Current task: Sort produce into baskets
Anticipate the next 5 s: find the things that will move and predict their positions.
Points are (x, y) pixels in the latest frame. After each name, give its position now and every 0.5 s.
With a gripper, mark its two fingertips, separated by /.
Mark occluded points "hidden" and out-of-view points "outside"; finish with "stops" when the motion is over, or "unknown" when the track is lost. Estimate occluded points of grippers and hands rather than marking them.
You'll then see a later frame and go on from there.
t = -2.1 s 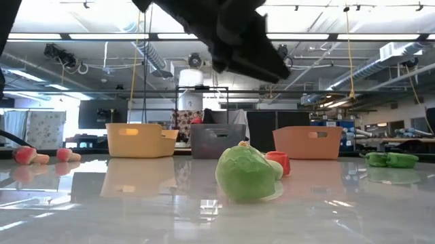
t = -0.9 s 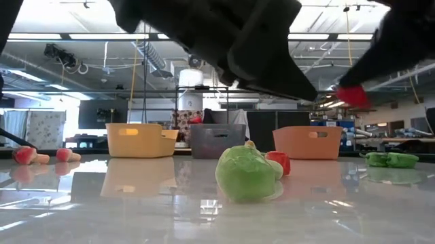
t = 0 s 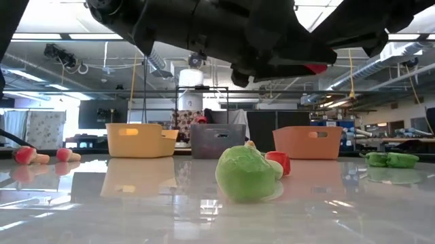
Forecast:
red toy pepper: (315, 62) (297, 70) (244, 97) (218, 117) hidden hidden hidden hidden hidden hidden hidden
robot's left gripper: (317, 68)/(334, 56) (316, 77)/(321, 73) (234, 96)/(237, 95) (218, 129)/(221, 127) (214, 130)/(221, 126) (210, 91)/(214, 83) (200, 67)/(192, 50) (178, 96)/(174, 84) (177, 101)/(176, 92) stops
robot's right gripper: (306, 48)/(306, 50) (311, 49)/(311, 55) (335, 72)/(339, 82) (341, 91)/(343, 97) (327, 88)/(329, 94) (369, 119)/(371, 117) (381, 126)/(373, 128) (307, 99)/(302, 109) (283, 132)/(282, 136) (290, 132)/(286, 137) (321, 147)/(318, 149)

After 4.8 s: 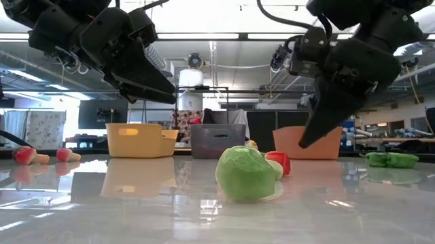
green toy pepper: hidden hidden hidden hidden hidden hidden (221, 140) (217, 134) (212, 124) (210, 108) hidden
robot's left gripper: (175, 101)/(173, 91) (174, 102)/(173, 91) (176, 102)/(175, 90) (185, 119)/(184, 111) (194, 124)/(194, 116) (194, 124)/(194, 116) (205, 128)/(206, 120) (229, 135)/(234, 129) (224, 142)/(225, 140) (214, 99)/(217, 97) (218, 109)/(222, 107)
robot's right gripper: (305, 144)/(303, 148) (349, 139)/(346, 140) (363, 97)/(356, 108) (300, 114)/(289, 119) (264, 161)/(262, 159) (251, 159)/(251, 158) (244, 152)/(244, 152) (233, 135)/(233, 135) (239, 144)/(238, 144) (268, 168)/(268, 168) (288, 135)/(287, 136)

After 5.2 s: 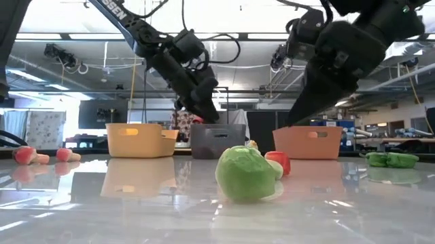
green toy pepper: (402, 161) (402, 161) (402, 161) (384, 156) (366, 150) (276, 60) (262, 64) (263, 60) (269, 72) (269, 72) (267, 75)
robot's left gripper: (212, 120)/(219, 118) (211, 93)/(216, 89) (217, 92)/(220, 87) (190, 123)/(191, 118) (192, 121)/(194, 115) (231, 89)/(234, 79) (259, 82)/(265, 74) (259, 77)/(264, 67) (262, 71)/(265, 58) (262, 74)/(266, 60) (262, 72)/(267, 66)
robot's right gripper: (287, 124)/(287, 125) (340, 120)/(340, 120) (386, 135)/(382, 134) (409, 164)/(405, 161) (369, 153)/(369, 154) (274, 65)/(274, 67) (260, 69)/(260, 71) (261, 67)/(261, 69) (267, 78)/(266, 79) stops

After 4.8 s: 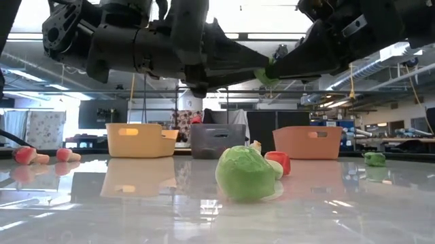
green toy pepper: (268, 73) (265, 77) (250, 93) (236, 110) (227, 120) hidden hidden hidden hidden hidden hidden
green toy pepper: (374, 159) (374, 159) (374, 159) (374, 159) (377, 159) (384, 160) (390, 161) (362, 147) (318, 84) (284, 19) (283, 15)
robot's left gripper: (262, 73)/(268, 63) (261, 75)/(264, 71) (253, 102)/(255, 98) (232, 115)/(235, 114) (219, 115)/(226, 114) (209, 118)/(215, 119) (203, 91)/(206, 92) (181, 82)/(184, 84) (243, 39)/(247, 34) (259, 21)/(268, 19) (271, 9)/(287, 19)
robot's right gripper: (267, 76)/(266, 77) (268, 82)/(267, 86) (295, 122)/(299, 124) (327, 124)/(328, 125) (341, 135)/(341, 133) (372, 149)/(366, 145) (389, 165)/(381, 161) (360, 157)/(359, 156) (304, 83)/(302, 86) (272, 14)/(271, 20) (270, 13)/(269, 22)

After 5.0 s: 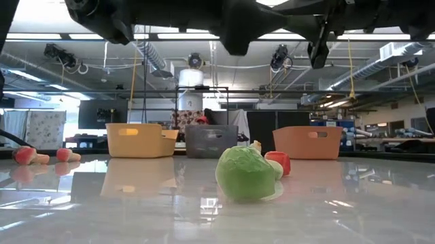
robot's left gripper: (271, 9)/(287, 19) (274, 13)/(291, 20) (271, 20)/(283, 25) (242, 45)/(253, 52) (213, 102)/(222, 106) (207, 111)/(220, 115) (244, 94)/(248, 87) (246, 88)/(243, 73) (245, 87)/(247, 72) (241, 88)/(245, 73) (241, 85)/(247, 72)
robot's right gripper: (270, 13)/(269, 22) (269, 11)/(268, 21) (268, 14)/(268, 27) (281, 29)/(283, 43) (293, 53)/(294, 67) (300, 55)/(299, 70) (402, 81)/(396, 104) outside outside outside outside

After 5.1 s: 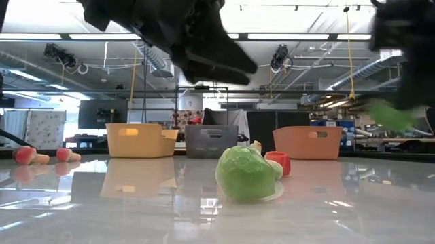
green toy pepper: (392, 115) (298, 62) (285, 46) (276, 40) (253, 61) (219, 97) hidden hidden hidden hidden hidden
robot's left gripper: (250, 81)/(256, 69) (281, 49)/(288, 48) (282, 36)/(291, 36) (281, 40)/(287, 41) (261, 62)/(266, 61) (224, 103)/(229, 104) (207, 117)/(212, 118) (207, 88)/(216, 86) (162, 74)/(162, 66) (94, 87)/(72, 72) outside
robot's right gripper: (396, 115)/(395, 116) (300, 63)/(300, 65) (284, 45)/(284, 47) (280, 35)/(279, 41) (277, 55)/(279, 62) (292, 84)/(295, 89) (296, 87)/(298, 92) (288, 83)/(289, 87) (231, 92)/(231, 96) (133, 90)/(141, 98) outside/(8, 124)

